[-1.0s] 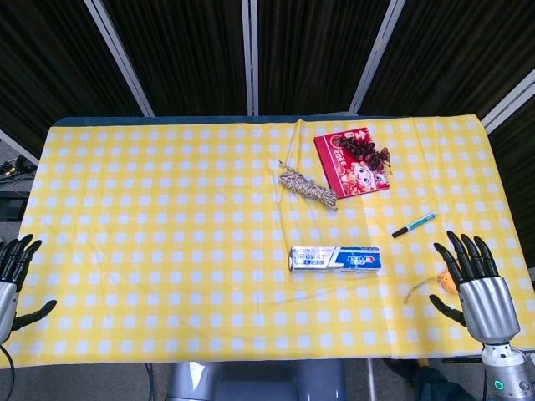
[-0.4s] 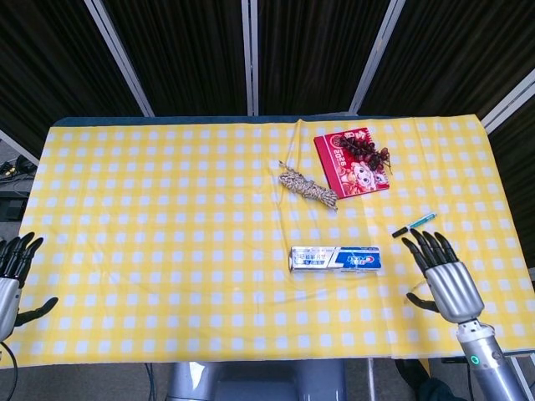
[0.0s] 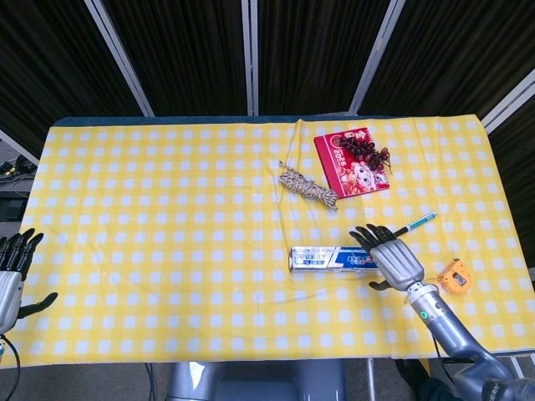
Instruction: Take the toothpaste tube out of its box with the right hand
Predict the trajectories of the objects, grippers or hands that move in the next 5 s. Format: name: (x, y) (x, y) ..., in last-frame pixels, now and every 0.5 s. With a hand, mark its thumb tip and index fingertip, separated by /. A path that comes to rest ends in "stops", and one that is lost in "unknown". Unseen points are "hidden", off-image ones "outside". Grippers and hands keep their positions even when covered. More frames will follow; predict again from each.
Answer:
blue and white toothpaste box: (335, 259) (335, 259) (329, 258) (325, 242) (330, 210) (333, 186) (352, 175) (353, 181) (353, 184) (328, 223) (326, 244)
toothpaste tube: hidden hidden hidden hidden hidden hidden hidden (271, 253) (251, 253) stops
right robot hand: (370, 284)/(350, 233) (349, 274)/(333, 236) (339, 268)/(329, 242) (334, 253)/(321, 228) (336, 224)/(313, 209) (347, 203)/(310, 192) (367, 192)/(327, 181) (368, 192)/(330, 180) (360, 196)/(338, 176) (341, 230)/(323, 202) (350, 245)/(330, 202)

